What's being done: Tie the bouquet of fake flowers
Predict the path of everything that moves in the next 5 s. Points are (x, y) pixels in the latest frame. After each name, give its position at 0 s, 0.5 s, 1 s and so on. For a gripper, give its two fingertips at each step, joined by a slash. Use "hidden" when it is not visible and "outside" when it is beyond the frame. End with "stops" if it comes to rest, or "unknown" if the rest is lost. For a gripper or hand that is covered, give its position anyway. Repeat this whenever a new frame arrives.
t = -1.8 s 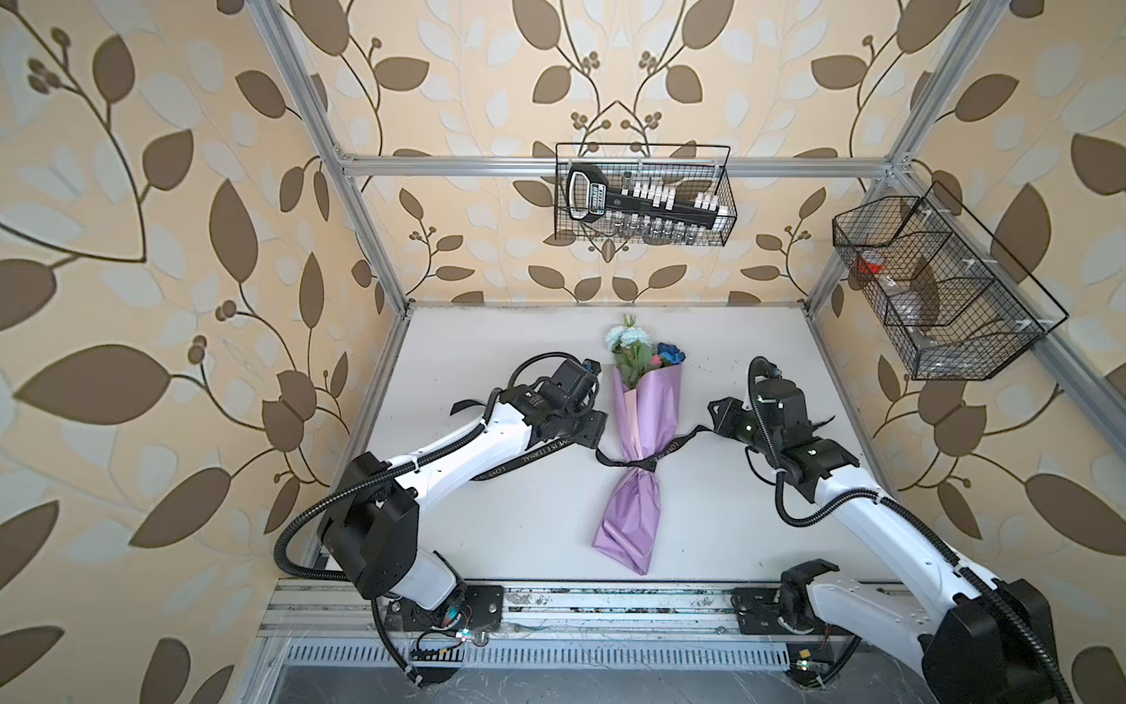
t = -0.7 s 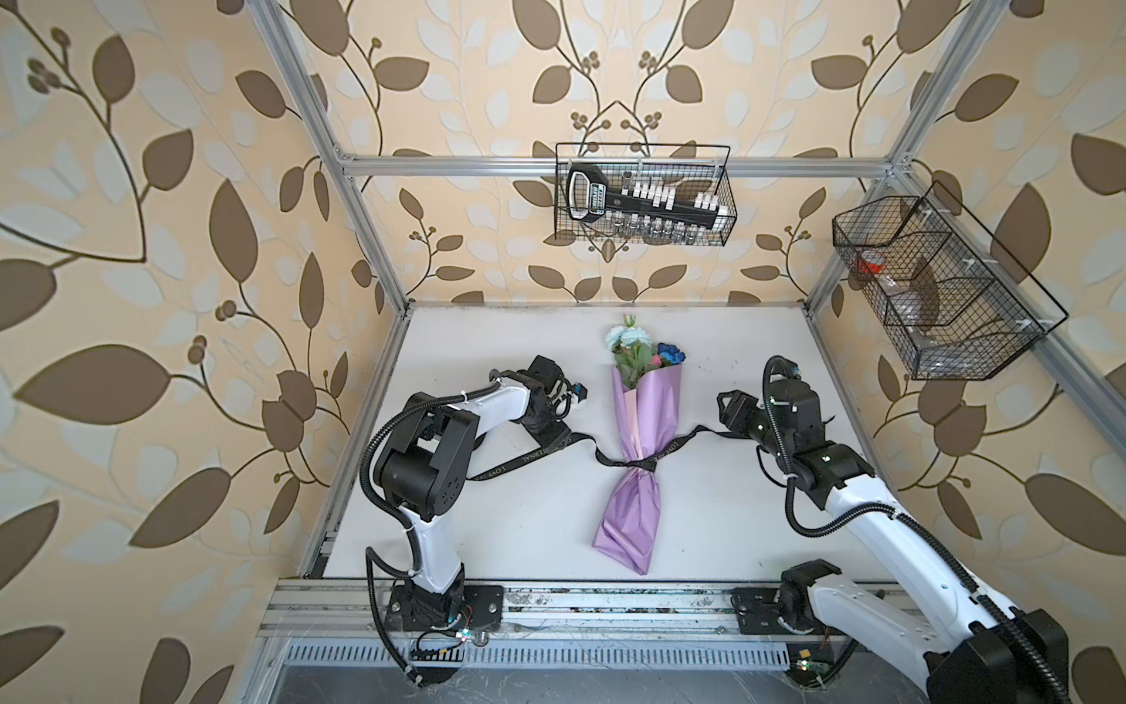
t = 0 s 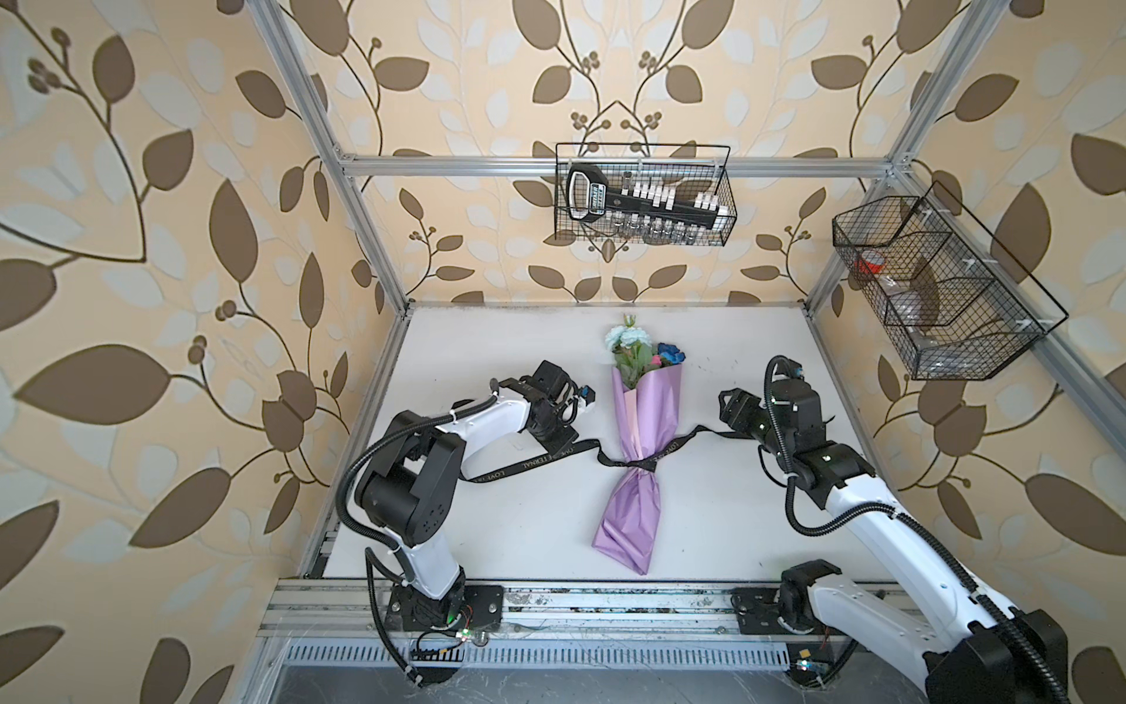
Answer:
robot's left gripper: (568, 441)/(569, 443) (575, 427)/(586, 458) (592, 440)/(595, 452) (588, 431)/(588, 431) (608, 409)/(608, 409) (616, 423)/(616, 423) (619, 426)/(619, 426) (614, 418)/(618, 436) (597, 426)/(603, 441) (604, 434)/(605, 437) (612, 418)/(612, 419)
robot's right gripper: (721, 395)/(749, 408) (719, 396)/(759, 413) (717, 398)/(757, 414) (706, 398)/(742, 409) (646, 422)/(672, 417) (612, 438)/(632, 427) stops

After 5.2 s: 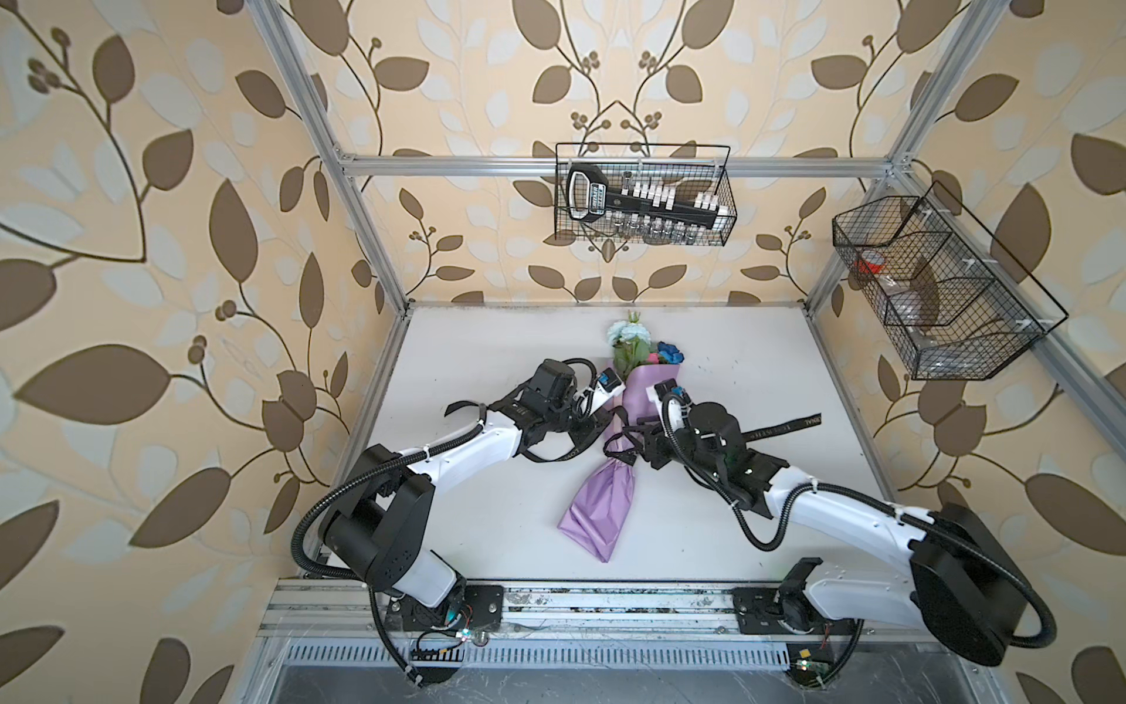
black ribbon: (619, 445) (619, 447) (619, 447) (621, 447) (622, 446) (630, 436) (625, 417) (581, 405) (554, 429) (556, 440) (559, 442)
robot's left gripper: (613, 417)/(613, 417) (618, 429)/(618, 429) (622, 432)/(622, 432) (626, 438)/(626, 438) (647, 448)/(647, 448) (663, 429)/(663, 429) (657, 435)/(657, 436) (634, 440)/(634, 440) (633, 454)/(633, 454) (628, 458)/(628, 458) (606, 433)/(606, 433)
robot's right gripper: (624, 430)/(637, 422) (763, 414)/(790, 435) (780, 419)/(803, 439) (783, 415)/(788, 420) (773, 404)/(774, 404) (737, 327)/(738, 327) (675, 280)/(676, 280) (549, 312)/(550, 312) (495, 392)/(495, 392) (494, 411)/(509, 397) (655, 341)/(677, 337)

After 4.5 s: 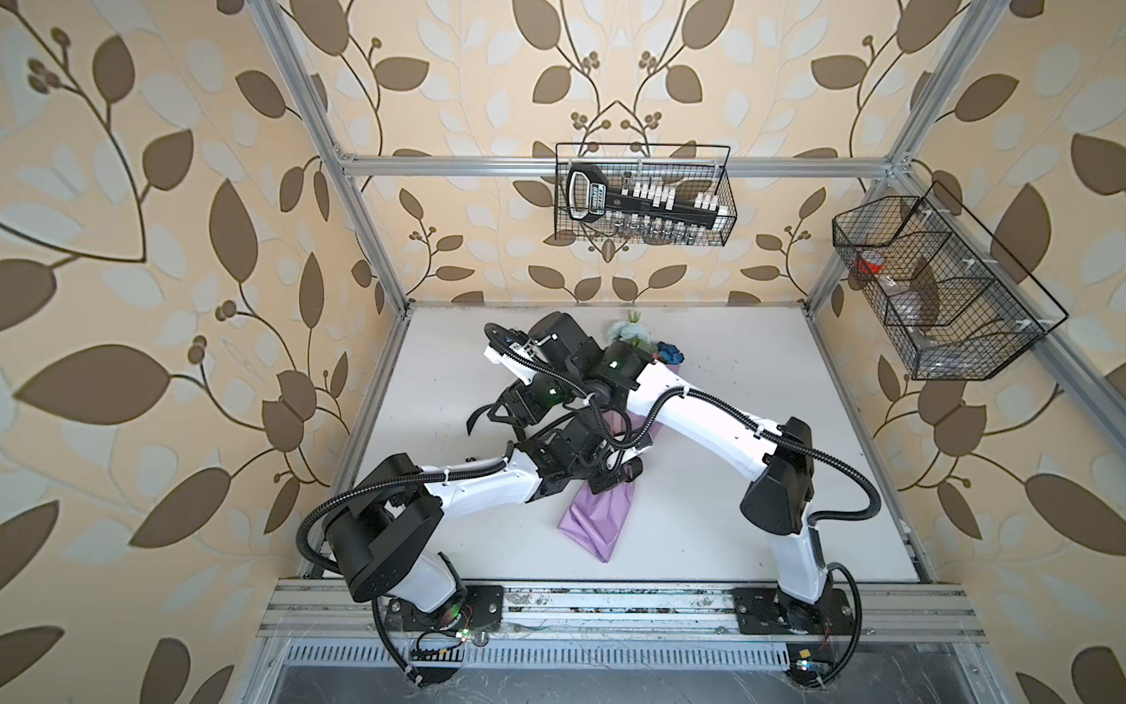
black ribbon: (556, 440) (559, 442) (562, 443) (563, 444) (563, 444) (563, 444) (566, 444) (574, 444) (577, 438) (591, 442) (600, 448)
robot's left gripper: (628, 459)/(629, 459) (608, 435)/(608, 435) (590, 418)/(590, 418) (589, 422)/(589, 423) (594, 419)/(594, 419) (594, 422)/(594, 422) (594, 422)/(594, 422) (597, 425)/(597, 425) (595, 431)/(595, 431) (593, 449)/(593, 449) (573, 454)/(573, 454)
robot's right gripper: (490, 415)/(505, 401) (651, 338)/(674, 334) (552, 499)/(565, 476) (517, 514)/(526, 489) (498, 486)/(506, 462) (494, 483)/(497, 476) (505, 492)/(506, 491) (520, 488)/(520, 486) (548, 450)/(548, 449) (615, 420)/(616, 419) (665, 434)/(667, 434)

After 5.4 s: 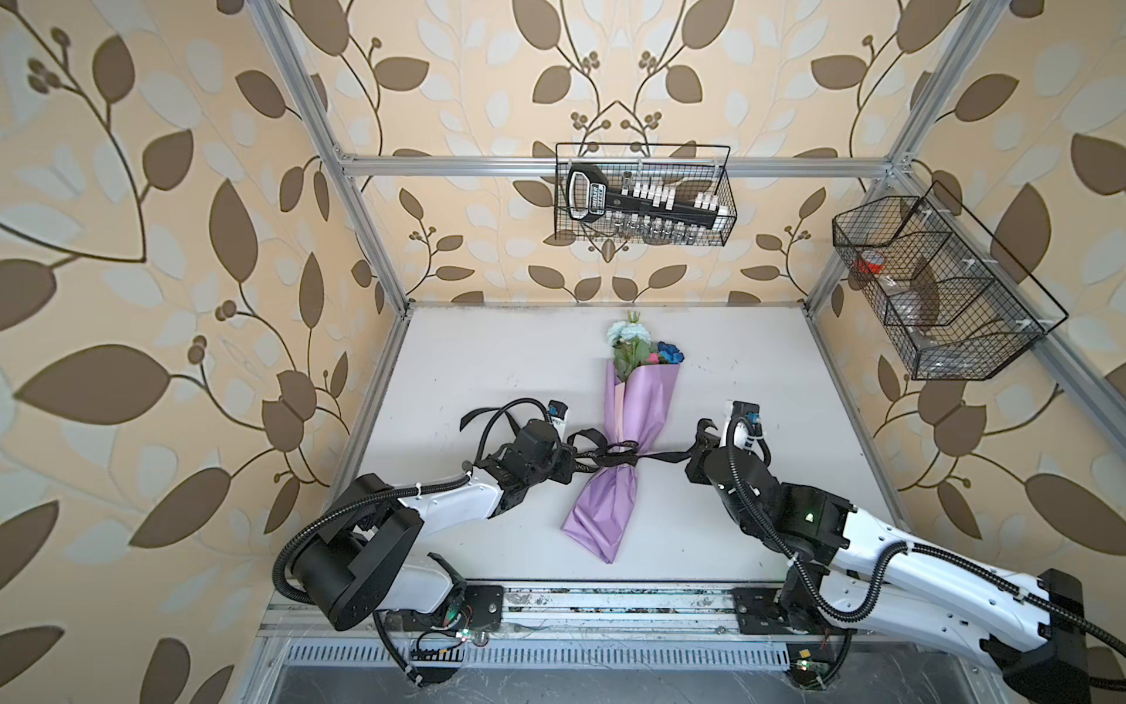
robot's left gripper: (573, 448)/(573, 448) (569, 457)/(579, 462) (545, 434)/(579, 449) (603, 425)/(620, 450) (610, 439)/(614, 447) stops
robot's right gripper: (697, 435)/(699, 435) (710, 452)/(711, 452) (709, 453)/(711, 453) (711, 455)/(712, 456) (711, 463)/(712, 463) (693, 460)/(706, 462) (644, 471)/(660, 465) (637, 471)/(650, 463) (638, 463)/(639, 462) (630, 465)/(630, 464) (618, 454)/(619, 454)

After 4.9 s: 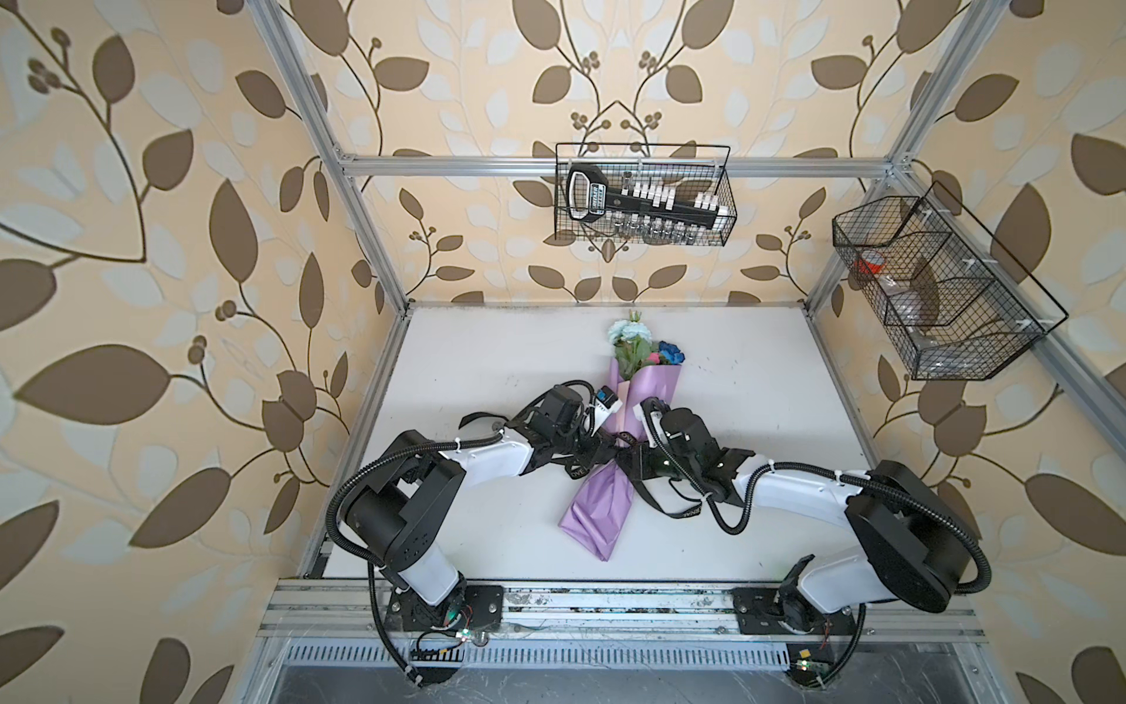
robot's right gripper: (618, 456)/(619, 456) (619, 448)/(620, 448) (618, 442)/(619, 442) (609, 427)/(610, 427) (610, 432)/(611, 432) (613, 432)/(626, 431) (612, 439)/(622, 439) (604, 445)/(611, 445) (611, 441)/(612, 441) (613, 435)/(614, 435) (606, 433)/(607, 433)

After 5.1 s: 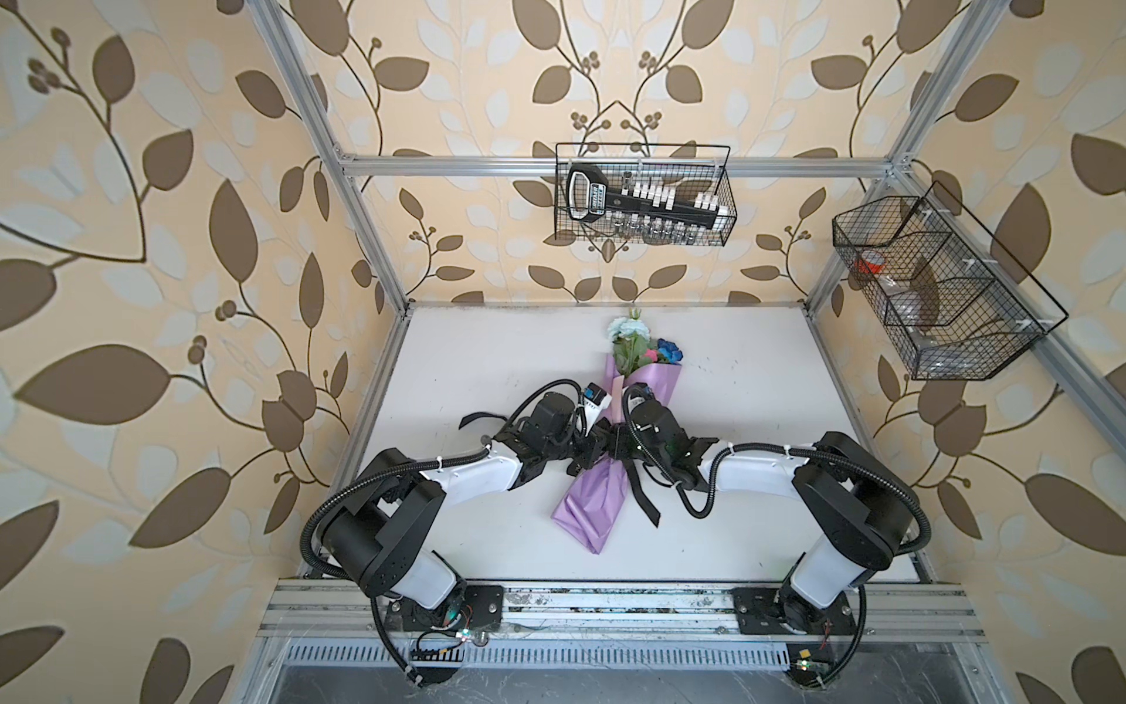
robot's left gripper: (611, 436)/(612, 436) (608, 446)/(608, 446) (610, 449)/(610, 449) (608, 451)/(608, 451) (607, 452)/(607, 452) (604, 455)/(604, 455) (599, 460)/(599, 460) (616, 456)/(616, 456) stops
robot's right gripper: (607, 432)/(608, 432) (609, 436)/(618, 436) (626, 437)/(633, 437) (609, 398)/(613, 398) (601, 425)/(608, 424) (597, 425)/(604, 424) (595, 430)/(603, 429) (608, 437)/(615, 436) (617, 421)/(625, 420) (608, 439)/(617, 437) (606, 443)/(614, 441)

